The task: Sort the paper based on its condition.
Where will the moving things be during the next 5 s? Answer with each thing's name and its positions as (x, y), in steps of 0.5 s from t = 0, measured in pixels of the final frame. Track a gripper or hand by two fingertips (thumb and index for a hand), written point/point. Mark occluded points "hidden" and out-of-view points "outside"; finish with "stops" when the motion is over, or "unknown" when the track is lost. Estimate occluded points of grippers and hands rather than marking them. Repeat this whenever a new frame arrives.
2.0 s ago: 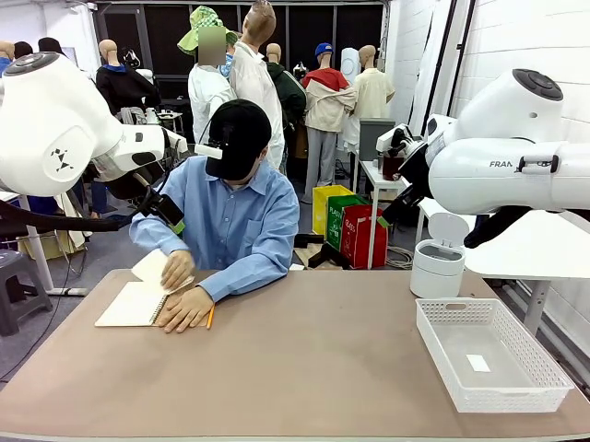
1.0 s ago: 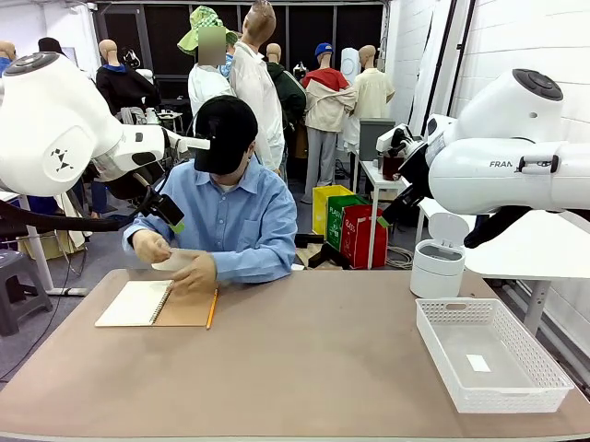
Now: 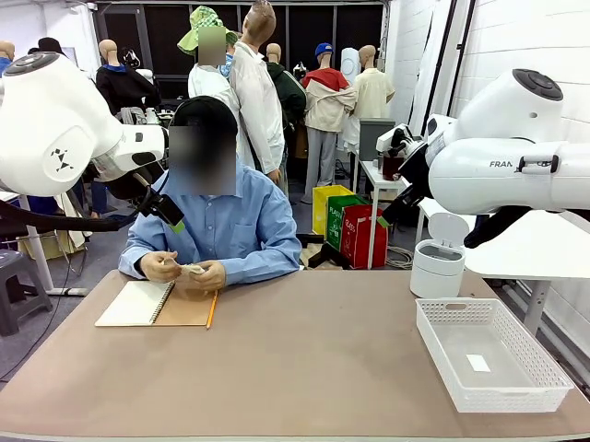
white paper sheet: (189, 269) (200, 259) (196, 250) (194, 250) (198, 251) (210, 256) (246, 286) (299, 345) (297, 355) stops
orange pencil: (212, 308) (212, 308) (212, 308) (212, 308) (212, 308) (212, 308) (212, 308) (212, 308) (212, 307) (207, 300) (170, 266)
hand on the left: (176, 254)/(180, 269) (196, 255)/(195, 270) (194, 245)/(200, 271) (198, 246)/(197, 260) (201, 240)/(201, 246) (188, 242)/(190, 251) (174, 255)/(179, 261) (171, 260)/(177, 267) (174, 259)/(177, 264) (174, 253)/(178, 262) (167, 258)/(166, 265)
hand on the right: (196, 264)/(189, 274) (202, 250)/(191, 268) (196, 243)/(187, 250) (200, 245)/(185, 257) (203, 239)/(184, 257) (206, 248)/(199, 256) (238, 281)/(227, 295) (243, 298)/(291, 307) (203, 296)/(219, 302) (207, 292)/(213, 298) (187, 256)/(186, 271)
robot's right gripper: (407, 204)/(382, 223) (407, 204)/(382, 223) (407, 204)/(382, 223) (407, 204)/(382, 223) (407, 204)/(382, 223) (407, 204)/(382, 223) (407, 204)/(382, 223) (407, 204)/(382, 223) (406, 204)/(382, 223) (391, 214)/(368, 235) (367, 233)/(345, 253)

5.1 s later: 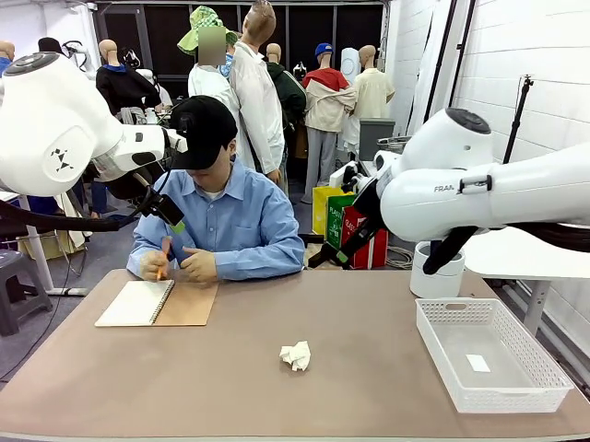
white paper sheet: (296, 355) (296, 355) (296, 355) (296, 355) (296, 355) (296, 355) (296, 355) (296, 355) (296, 355) (298, 354) (304, 340)
orange pencil: (163, 259) (126, 272) (121, 289) (123, 292) (124, 293) (124, 292) (124, 291) (123, 292) stops
hand on the left: (166, 259)/(164, 266) (141, 284)/(138, 290) (141, 304)/(137, 312) (144, 309)/(140, 314) (144, 309)/(140, 314) (144, 309)/(139, 314) (144, 308)/(140, 313) (143, 309)/(138, 313) stops
hand on the right: (183, 249)/(181, 266) (164, 279)/(157, 292) (158, 288)/(147, 303) stops
robot's right gripper: (362, 238)/(341, 258) (356, 247)/(335, 268) (355, 249)/(334, 270) (329, 286)/(311, 308) (310, 308)/(294, 332) (308, 327)/(294, 351) (304, 336)/(290, 359) (304, 338)/(291, 362) (302, 341)/(290, 365) (302, 350)/(294, 364) (298, 356)/(297, 359)

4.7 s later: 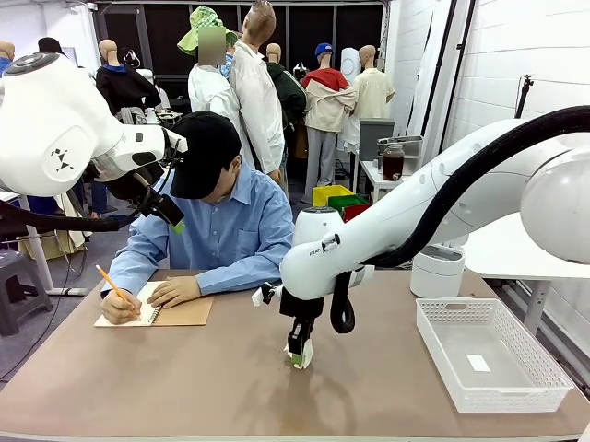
white paper sheet: (300, 354) (306, 331) (348, 285) (392, 254) (391, 254) (411, 246) (438, 235) (442, 229) (441, 229) (439, 236) (438, 241)
robot's right gripper: (301, 354)/(296, 363) (299, 349)/(299, 351) (340, 293)/(339, 294) (389, 260)/(388, 261) (387, 260)/(387, 261) (403, 253)/(402, 254) (440, 242)/(439, 243) (440, 233)/(440, 234) (440, 233)/(439, 234) (438, 238)/(438, 239) (437, 243)/(436, 244)

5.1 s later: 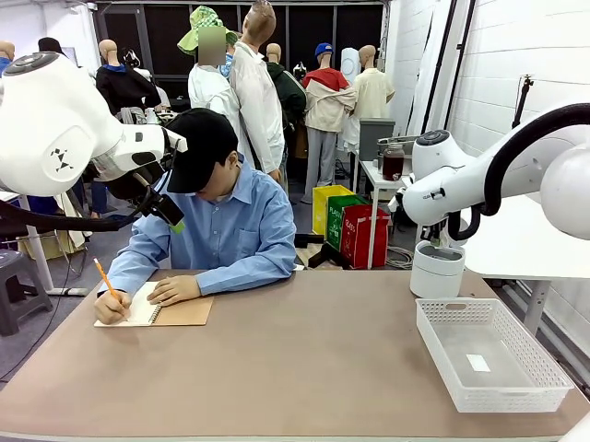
orange pencil: (112, 290) (110, 289) (110, 289) (110, 289) (99, 290) stops
hand on the left: (128, 308)/(124, 314) (126, 308)/(123, 313) (126, 308)/(122, 313) (125, 308)/(121, 313) (111, 308)/(105, 312) (117, 308)/(114, 314) (119, 308)/(118, 314) (119, 308)/(117, 314) (118, 308)/(115, 314) stops
robot's right gripper: (436, 244)/(436, 245) (436, 247)/(436, 248) (439, 243)/(435, 250) (442, 234)/(432, 252) (441, 226)/(429, 248) (441, 227)/(430, 249) (441, 227)/(430, 249) (438, 226)/(427, 248) (405, 227)/(394, 249) (380, 236)/(372, 258) (371, 239)/(366, 262)

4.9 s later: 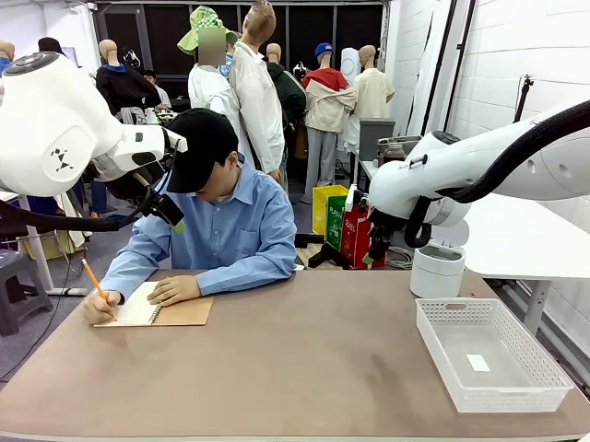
robot's right gripper: (371, 239)/(366, 262) (372, 239)/(365, 262) (357, 237)/(346, 256) (350, 222)/(338, 242) (360, 223)/(347, 243) stops

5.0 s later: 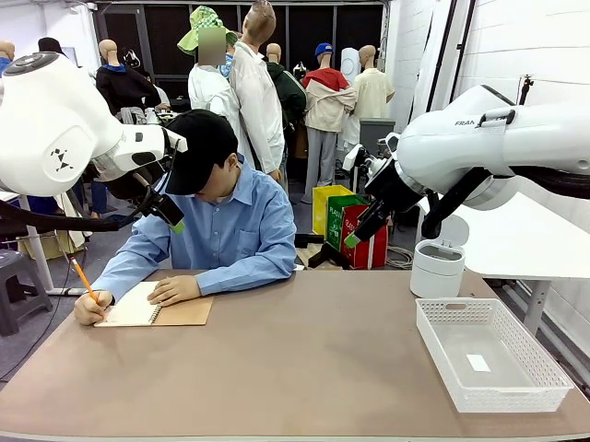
orange pencil: (89, 290) (89, 290) (89, 289) (89, 290) (88, 290) (89, 290) (123, 294) (178, 303) (222, 309) stops
hand on the left: (105, 307)/(101, 313) (104, 307)/(101, 313) (104, 307)/(100, 313) (103, 307)/(100, 313) (103, 307)/(99, 313) (103, 307)/(99, 313) (114, 308)/(109, 315) (131, 312)/(126, 319) (144, 312)/(139, 320) (145, 309)/(140, 315) (147, 306)/(143, 316)
hand on the right: (158, 285)/(147, 299) (158, 285)/(147, 299) (158, 285)/(147, 299) (158, 285)/(147, 299) (158, 285)/(147, 299) (158, 285)/(147, 299) (173, 290)/(168, 300) (198, 298)/(202, 302) (217, 305)/(230, 304) (215, 304)/(231, 306) (186, 302)/(191, 313)

